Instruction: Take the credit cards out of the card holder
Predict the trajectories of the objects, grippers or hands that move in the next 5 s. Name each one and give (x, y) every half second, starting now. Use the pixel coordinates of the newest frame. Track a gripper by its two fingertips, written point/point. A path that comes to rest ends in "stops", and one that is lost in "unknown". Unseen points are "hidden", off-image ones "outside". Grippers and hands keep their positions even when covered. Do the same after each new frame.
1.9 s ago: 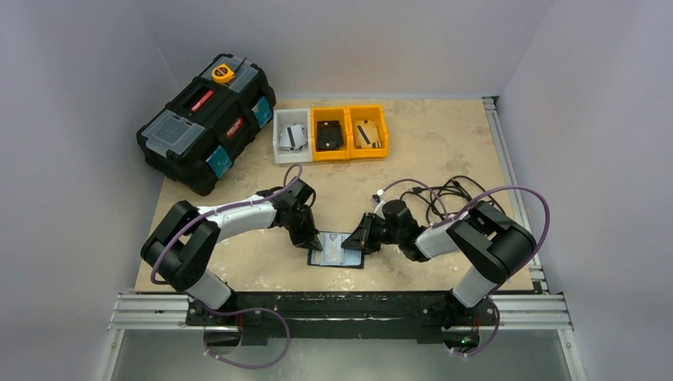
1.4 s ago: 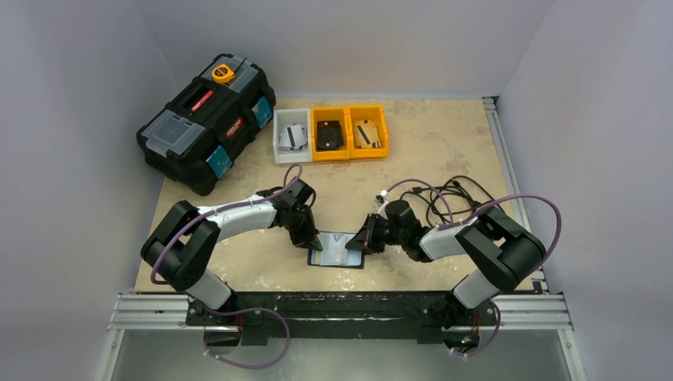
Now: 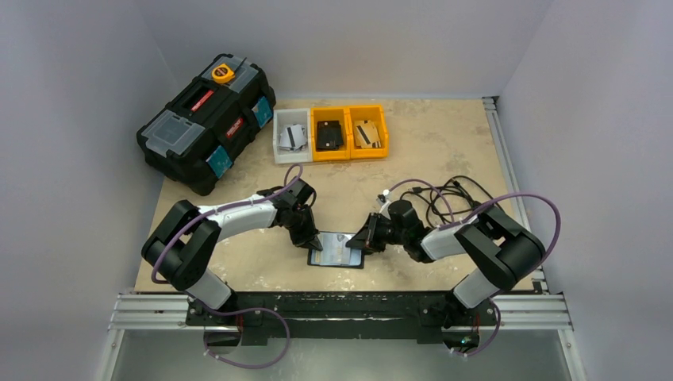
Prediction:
silver credit card: (335, 248) (342, 248) (350, 249) (352, 242) (344, 229) (336, 223) (334, 222) (315, 172) (295, 141) stops
robot's left gripper: (320, 248)/(320, 247) (320, 248)/(320, 247) (320, 248)/(320, 247) (306, 243)/(321, 239) (315, 228)/(332, 224) (328, 224)/(336, 221) (335, 220)/(335, 219) (314, 167)/(315, 167) (289, 131)/(289, 131) (295, 133)/(295, 133) (288, 128)/(301, 126)
robot's right gripper: (347, 244)/(348, 244) (353, 244)/(354, 244) (360, 244)/(360, 244) (360, 239)/(361, 239) (348, 222)/(349, 223) (341, 216)/(341, 216) (341, 213)/(349, 219) (347, 201)/(366, 209) (353, 203)/(375, 209) stops

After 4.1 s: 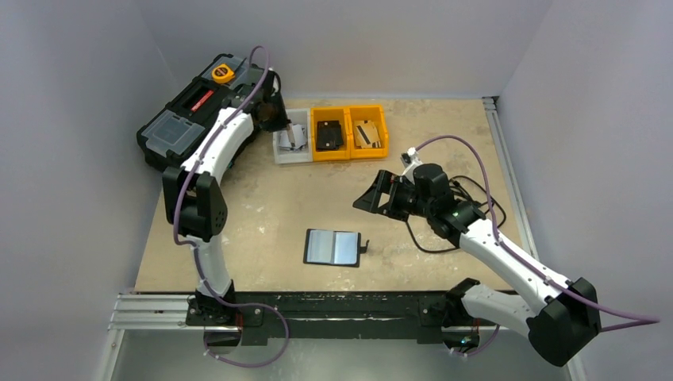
robot's left gripper: (288, 127)/(289, 127) (296, 132)/(297, 132) (285, 129)/(303, 124) (279, 142)/(304, 136) (276, 205)/(303, 202) (274, 229)/(301, 225) (278, 231)/(302, 227) (292, 240)/(308, 236) (309, 243)/(320, 240) (315, 244)/(322, 242) (322, 245)/(325, 245)
robot's right gripper: (354, 203)/(377, 209) (356, 206)/(379, 211) (356, 205)/(379, 210) (350, 212)/(375, 215) (323, 234)/(350, 233) (318, 241)/(335, 240) (320, 242)/(335, 241) (328, 242)/(330, 242) stops

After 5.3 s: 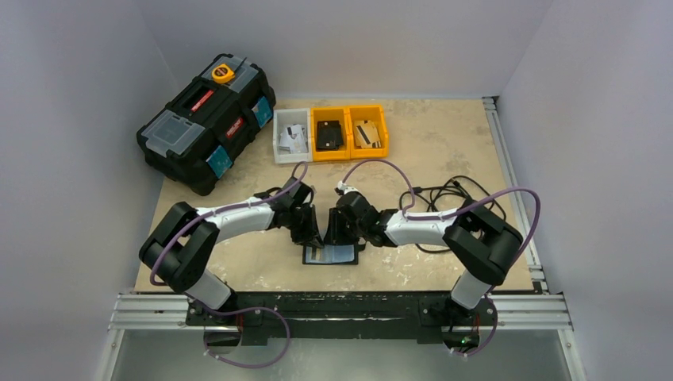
robot's left gripper: (322, 245)/(323, 245) (321, 247)/(322, 247) (333, 246)/(339, 245) (344, 246)/(356, 244) (340, 243)/(361, 239) (337, 241)/(360, 237) (318, 223)/(331, 218) (312, 238)/(313, 237) (313, 244)/(314, 243) (315, 244)/(315, 244) (319, 245)/(320, 245)
robot's right gripper: (324, 241)/(330, 241) (330, 234)/(344, 233) (338, 231)/(353, 231) (351, 229)/(366, 230) (354, 224)/(369, 225) (354, 222)/(369, 224) (344, 228)/(358, 228) (326, 242)/(337, 242) (322, 245)/(332, 246) stops

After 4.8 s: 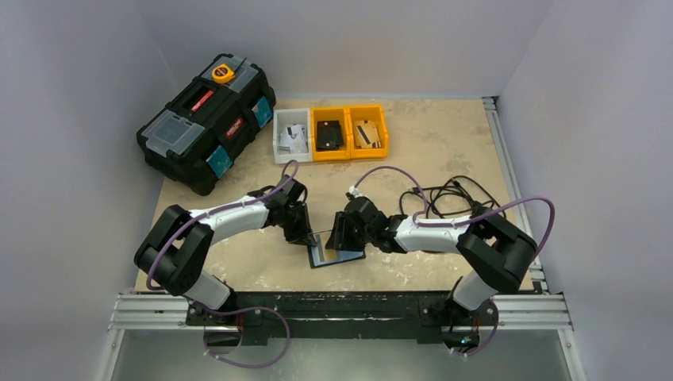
gold credit card: (327, 248) (329, 248) (330, 247) (331, 247) (332, 247) (337, 246) (344, 245) stops
robot's left gripper: (315, 244)/(316, 244) (325, 247)/(326, 247) (326, 247)/(327, 247) (325, 247)/(326, 247) (315, 250)/(316, 250) (315, 250)/(315, 250) (313, 250)/(314, 250) (318, 237)/(321, 237) (332, 241)/(333, 241) stops
robot's right gripper: (327, 246)/(336, 247) (328, 246)/(335, 248) (333, 247)/(336, 248) (335, 248)/(335, 248) (339, 248)/(340, 248) (346, 246)/(346, 246) (352, 245)/(353, 245) (354, 244)/(355, 244) (354, 243)/(355, 243) (346, 243)/(355, 245) (344, 241)/(349, 243)

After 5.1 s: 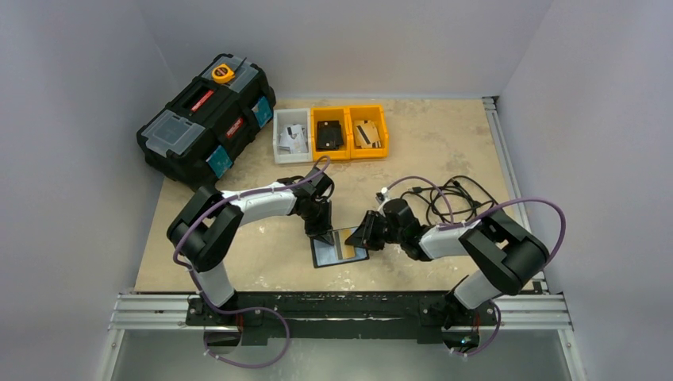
gold credit card: (346, 244) (355, 242) (357, 229) (361, 206) (370, 148) (369, 132) stops
robot's left gripper: (332, 243)/(333, 243) (333, 243)/(334, 243) (329, 241)/(332, 241) (303, 228)/(329, 227) (288, 227)/(316, 227) (285, 227)/(313, 227) (285, 227)/(313, 227) (282, 223)/(311, 221) (275, 229)/(303, 224) (275, 230)/(303, 224) (269, 229)/(296, 221)
robot's right gripper: (346, 242)/(348, 243) (355, 238)/(356, 239) (358, 231)/(359, 231) (362, 205)/(363, 206) (382, 140)/(383, 141) (371, 126)/(373, 126) (368, 122)/(379, 126) (358, 149)/(379, 155) (334, 223)/(356, 222) (324, 247)/(341, 243) (319, 250)/(334, 246)

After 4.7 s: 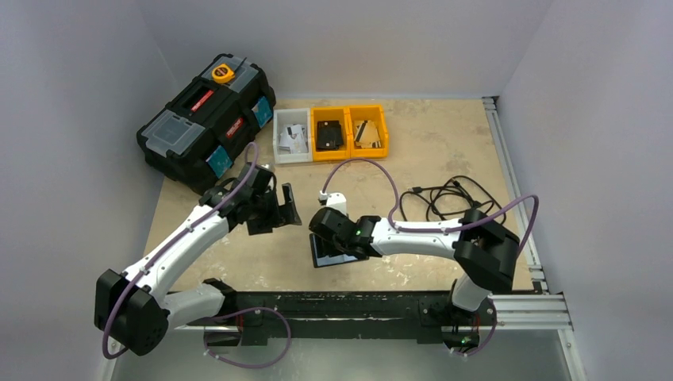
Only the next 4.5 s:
robot's left gripper: (272, 229)/(300, 222) (269, 231)/(296, 222) (274, 230)/(299, 222) (291, 235)/(302, 231) (312, 244)/(313, 244) (316, 250)/(317, 249) (313, 247)/(314, 246) (312, 244)/(313, 244) (313, 238)/(314, 238) (312, 247)/(313, 247)
robot's right gripper: (319, 247)/(334, 244) (319, 250)/(334, 247) (325, 249)/(329, 248) (322, 251)/(323, 251) (326, 253)/(327, 253) (333, 248)/(335, 249) (345, 250)/(357, 251) (343, 236)/(360, 237) (323, 245)/(335, 245) (327, 250)/(339, 251)

